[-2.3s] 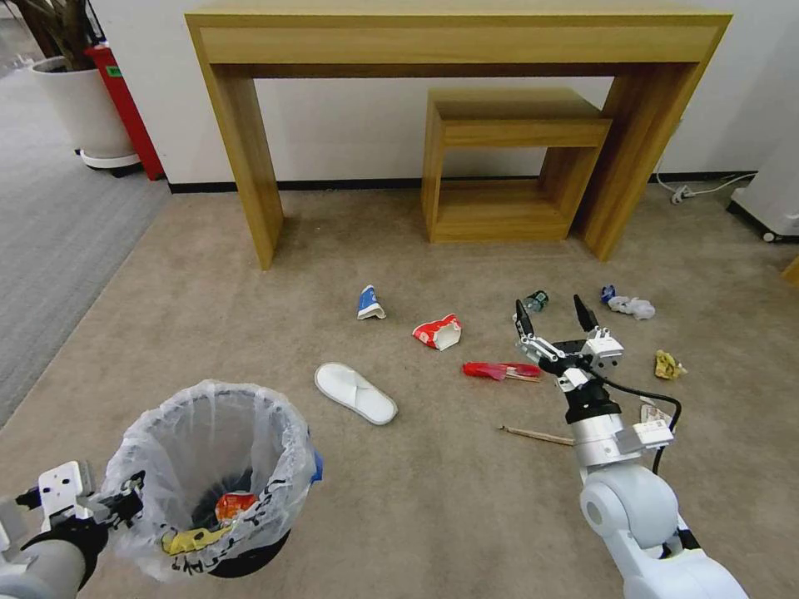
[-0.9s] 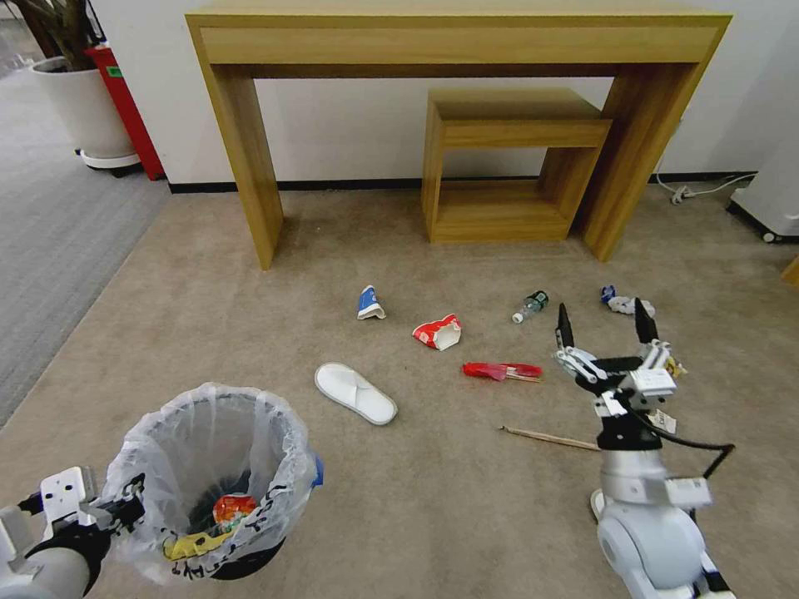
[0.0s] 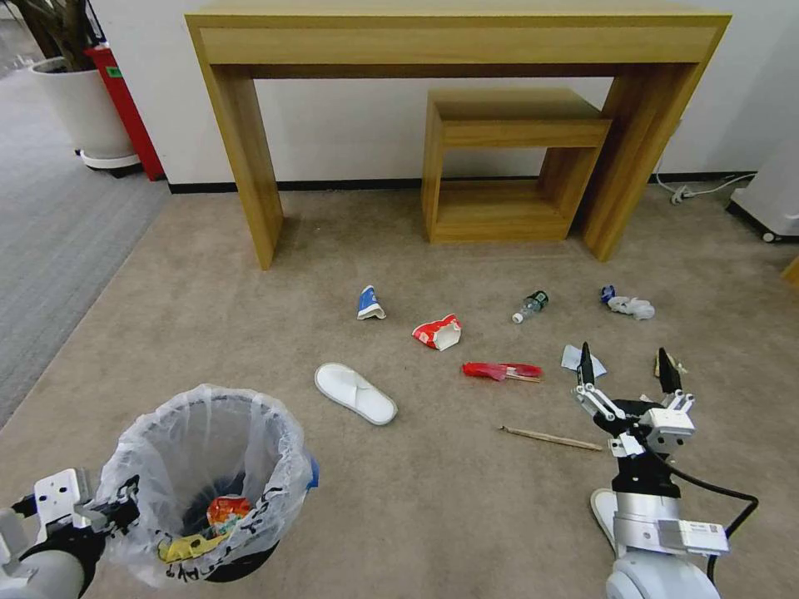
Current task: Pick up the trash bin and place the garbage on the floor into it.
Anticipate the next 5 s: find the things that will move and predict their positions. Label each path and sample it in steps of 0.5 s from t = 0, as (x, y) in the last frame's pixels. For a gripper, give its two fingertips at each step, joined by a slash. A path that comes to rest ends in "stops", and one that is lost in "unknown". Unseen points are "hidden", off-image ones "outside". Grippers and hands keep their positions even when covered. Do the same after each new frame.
black trash bin with white liner: (206, 484) (206, 484) (205, 482) (204, 480) (202, 481) (200, 480) (198, 476) (198, 472) (170, 472) (153, 475) (144, 479)
white slipper: (356, 393) (356, 393) (353, 424) (351, 454) (352, 452) (352, 459) (352, 469) stops
crushed blue paper cup: (370, 303) (370, 303) (368, 323) (367, 342) (368, 341) (368, 346) stops
robot's left gripper: (135, 482)/(136, 481) (135, 482)/(137, 481) (135, 481)/(136, 480) (132, 480)/(134, 479) (130, 478)/(132, 477) (130, 478)/(132, 478) (117, 472)/(118, 471) (127, 466)/(129, 466) (101, 475)/(102, 475) (70, 479)/(72, 478) (66, 486)/(67, 485)
robot's right gripper: (662, 352)/(585, 347) (647, 356)/(574, 352) (639, 356)/(567, 352) (637, 350)/(565, 347) (632, 335)/(561, 335) (615, 346)/(547, 347) (573, 332)/(515, 340) (491, 326)/(445, 335) (399, 337)/(359, 358) (364, 375)/(328, 407) (344, 390)/(307, 423)

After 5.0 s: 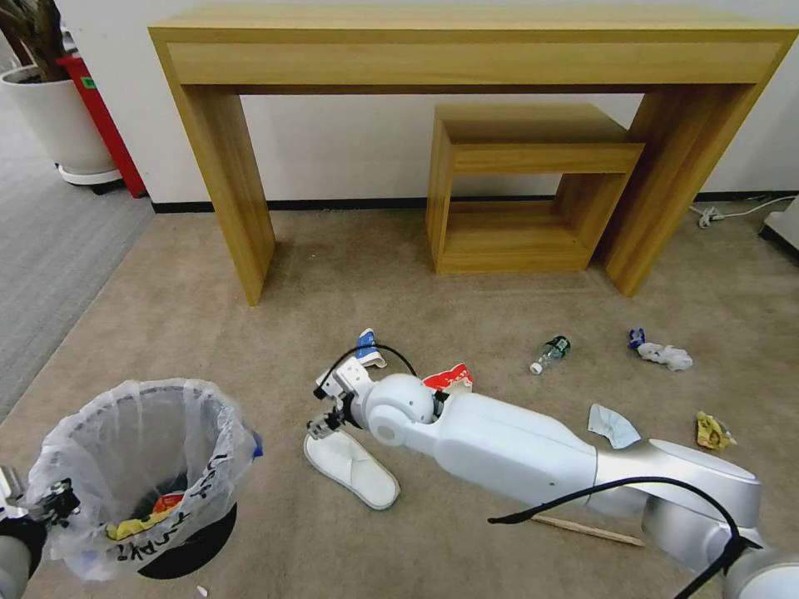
black trash bin with white liner: (144, 479) (148, 485) (151, 489) (152, 491) (152, 492) (152, 493) (152, 492) (152, 490) (161, 487) (169, 484) (183, 479)
white slipper: (352, 468) (352, 468) (352, 468) (352, 468) (352, 468) (352, 468) (353, 467) (353, 465) (350, 422) (346, 378) (318, 333)
robot's left gripper: (66, 486)/(67, 485) (73, 491)/(75, 490) (74, 494)/(76, 493) (76, 496)/(77, 495) (76, 498)/(77, 497) (75, 498)/(77, 497) (76, 497)/(78, 496) (75, 494)/(77, 493) (74, 490)/(76, 490) (84, 491)/(85, 490) (112, 483)/(113, 482)
robot's right gripper: (344, 390)/(307, 423) (373, 423)/(338, 454) (365, 428)/(330, 458) (368, 431)/(334, 457) (355, 438)/(321, 464) (350, 437)/(316, 462) (356, 440)/(323, 465) (357, 440)/(332, 458) (355, 436)/(348, 441) (356, 396)/(356, 396) (337, 293)/(337, 293)

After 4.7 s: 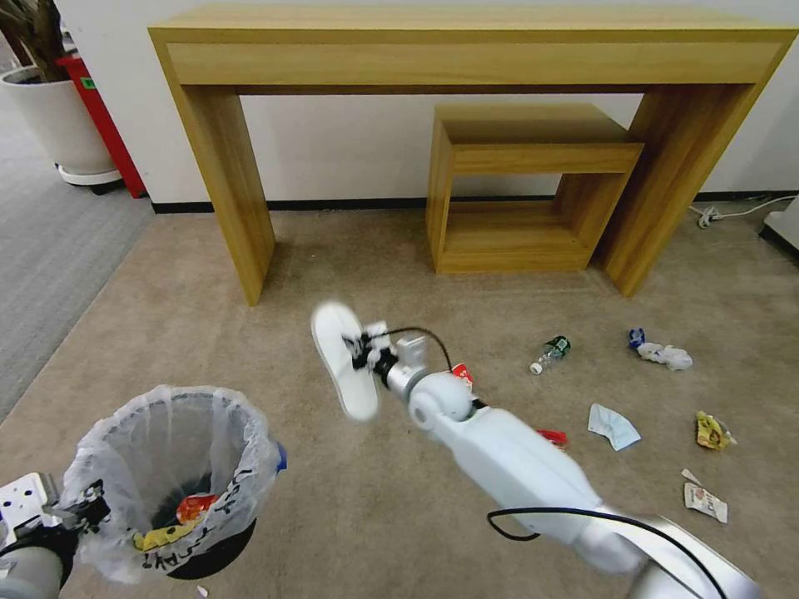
black trash bin with white liner: (172, 483) (191, 477) (197, 476) (194, 479) (194, 479) (194, 477) (196, 468) (201, 463) stops
white slipper: (345, 361) (300, 315) (202, 343) (170, 381) (184, 405) (219, 458) (223, 451) (228, 447) stops
robot's left gripper: (94, 489)/(96, 488) (119, 479)/(120, 478) (127, 478)/(128, 477) (124, 480)/(126, 479) (122, 481)/(123, 480) (121, 482)/(122, 481) (124, 468)/(126, 467) (129, 460)/(130, 460) stops
robot's right gripper: (348, 350)/(348, 351) (316, 281)/(316, 281) (213, 292)/(212, 292) (169, 348)/(169, 348) (179, 359)/(175, 361) (212, 336)/(178, 354) (391, 275)/(346, 278) (506, 344)/(463, 344) (515, 371)/(470, 373) (506, 369)/(461, 371) (498, 367)/(453, 371)

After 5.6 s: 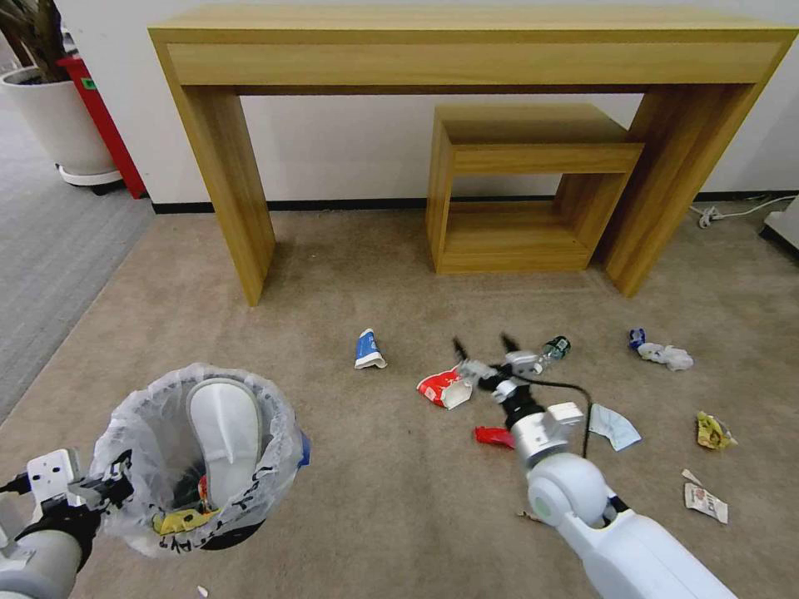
black trash bin with white liner: (198, 461) (192, 458) (192, 458) (192, 458) (192, 460) (194, 462) (196, 461) (192, 459) (186, 463) (183, 469) (181, 475)
white slipper: (226, 444) (220, 442) (219, 442) (220, 442) (220, 444) (220, 446) (225, 445) (222, 444) (216, 446) (211, 452) (210, 458)
crushed blue paper cup: (368, 351) (368, 351) (368, 352) (368, 354) (367, 389) (366, 420) (366, 427) stops
robot's left gripper: (127, 455)/(129, 455) (120, 454)/(121, 454) (117, 452)/(118, 451) (118, 453)/(119, 452) (119, 456)/(120, 455) (119, 457)/(121, 456) (123, 453)/(125, 453) (116, 450)/(118, 450) (111, 458)/(112, 457) (110, 462)/(111, 461) (107, 470)/(109, 469)
robot's right gripper: (506, 331)/(459, 336) (611, 289)/(541, 295) (643, 322)/(566, 323) (621, 330)/(548, 333) (609, 332)/(537, 337) (591, 325)/(525, 335) (558, 331)/(502, 339) (467, 343)/(422, 350) (424, 368)/(379, 373) (405, 382)/(361, 387) (393, 389)/(350, 395)

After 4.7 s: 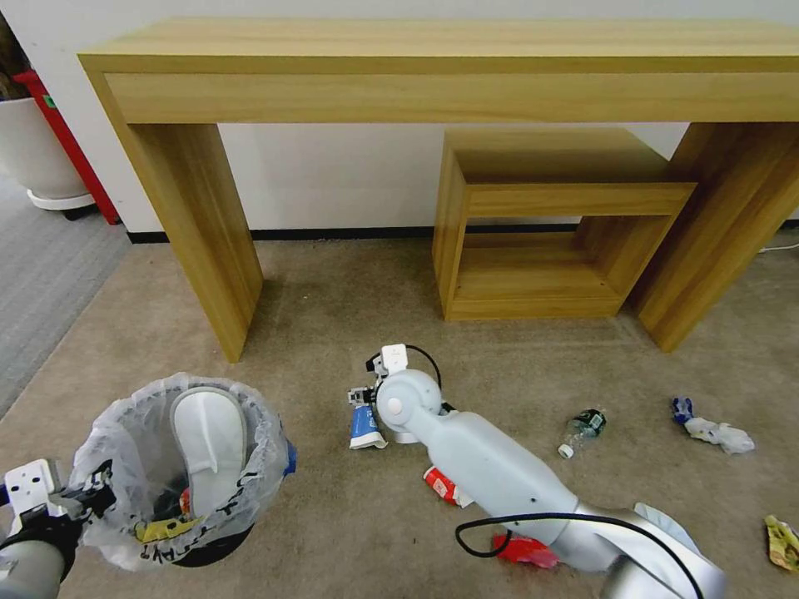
black trash bin with white liner: (181, 472) (182, 478) (186, 483) (189, 486) (192, 487) (194, 488) (200, 490) (202, 490) (205, 488) (212, 482) (213, 479)
white slipper: (210, 454) (211, 460) (214, 465) (216, 468) (220, 471) (222, 472) (226, 474) (229, 473) (232, 471) (239, 466) (241, 464)
crushed blue paper cup: (366, 427) (366, 427) (366, 427) (367, 426) (368, 426) (368, 426) (366, 426) (366, 401) (372, 358) (386, 287) (339, 295)
robot's left gripper: (108, 466)/(109, 465) (108, 472)/(110, 471) (114, 475)/(116, 475) (118, 479)/(119, 478) (118, 480)/(120, 479) (124, 480)/(125, 479) (128, 481)/(130, 481) (131, 481)/(132, 481) (135, 479)/(136, 479) (141, 474)/(143, 474) (143, 471)/(144, 470)
robot's right gripper: (400, 387)/(356, 393) (394, 394)/(352, 399) (394, 396)/(354, 401) (398, 403)/(360, 411) (407, 410)/(370, 418) (399, 416)/(361, 424) (396, 424)/(366, 431) (383, 424)/(373, 426) (378, 357)/(378, 357) (402, 289)/(402, 289) (347, 306)/(347, 306)

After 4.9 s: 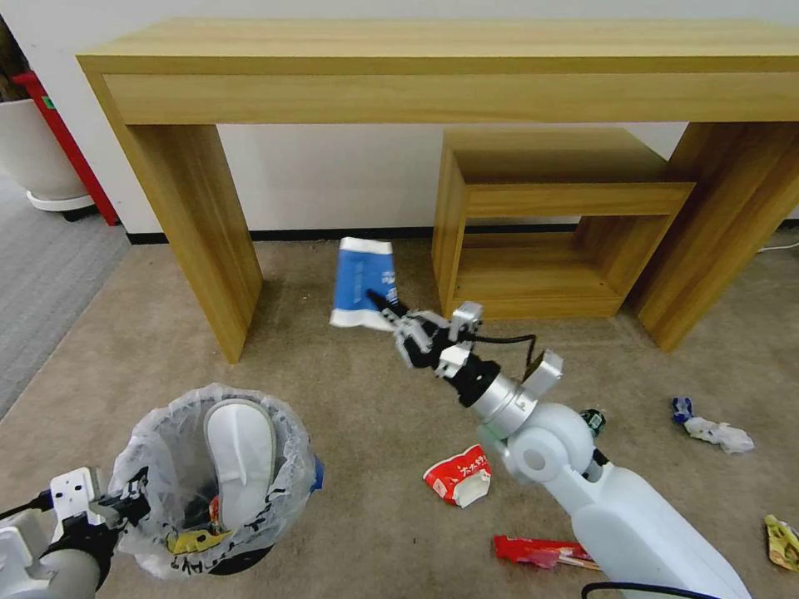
crushed blue paper cup: (365, 285) (254, 338) (223, 395) (213, 435) (218, 515) (217, 515) (216, 513) (218, 507) (219, 508) stops
robot's left gripper: (144, 472)/(145, 472) (142, 468)/(144, 467) (139, 467)/(140, 467) (138, 470)/(140, 469) (138, 470)/(140, 469) (136, 465)/(137, 465) (131, 467)/(132, 467) (128, 463)/(130, 463) (129, 465)/(130, 464) (127, 471)/(129, 470) (125, 472)/(127, 471)
robot's right gripper: (368, 296)/(368, 296) (263, 341)/(263, 341) (233, 403)/(233, 403) (234, 413)/(225, 422) (249, 394)/(217, 427) (405, 308)/(359, 313) (549, 369)/(496, 364) (606, 247)/(539, 252) (578, 282)/(512, 301) (579, 313)/(516, 324) (561, 333)/(501, 342)

